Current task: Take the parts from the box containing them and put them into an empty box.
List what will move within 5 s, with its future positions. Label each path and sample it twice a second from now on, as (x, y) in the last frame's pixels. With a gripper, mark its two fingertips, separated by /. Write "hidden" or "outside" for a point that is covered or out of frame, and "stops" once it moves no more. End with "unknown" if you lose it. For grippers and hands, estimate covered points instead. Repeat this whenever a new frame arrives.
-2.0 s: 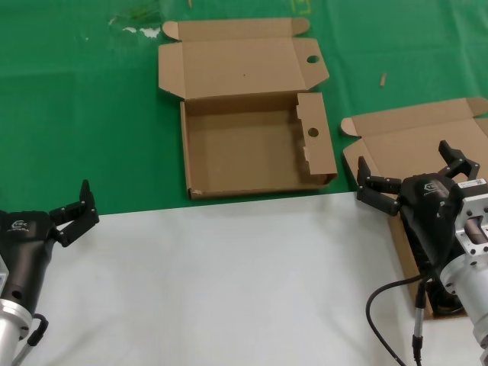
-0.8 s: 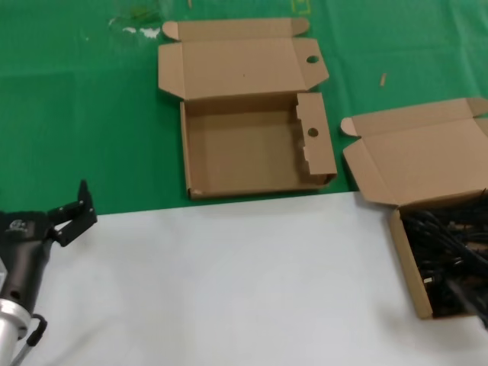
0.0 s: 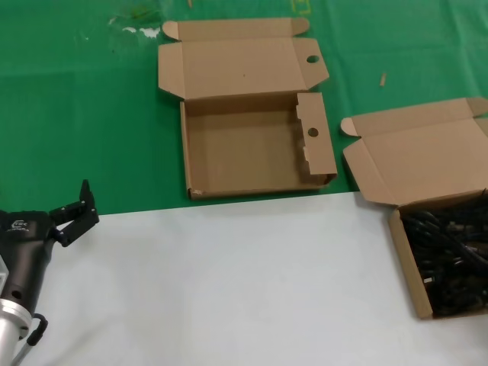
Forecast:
bundled black power cable: (455, 244) (455, 244) (455, 244) (454, 243) (428, 224) (366, 178) (326, 160) (293, 149) (259, 138) (252, 136) (252, 136)
robot's right gripper: (468, 282)/outside (455, 269)/outside (459, 263)/(481, 226) (455, 257)/(465, 240) (456, 237)/(462, 228) (388, 177)/(394, 167) (266, 164)/(268, 153) (266, 129)/(267, 119) (266, 133)/(268, 114) (267, 141)/(271, 106) (271, 155)/(279, 92)

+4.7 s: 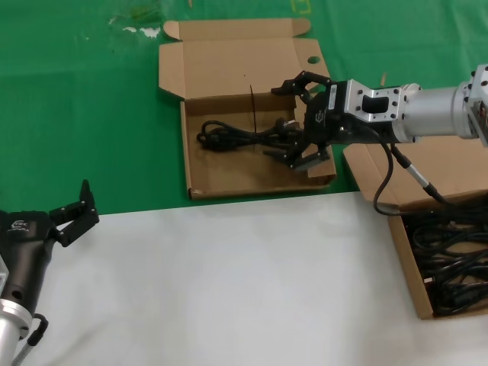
robot's right gripper: (268, 148)/(274, 99) (272, 157)/(281, 89) (274, 160)/(283, 86) (274, 160)/(283, 86) (274, 160)/(283, 86) (271, 160)/(282, 86) (258, 159)/(284, 89) (259, 155)/(303, 93) (280, 151)/(339, 104) (319, 153)/(389, 123) (361, 159)/(439, 145)

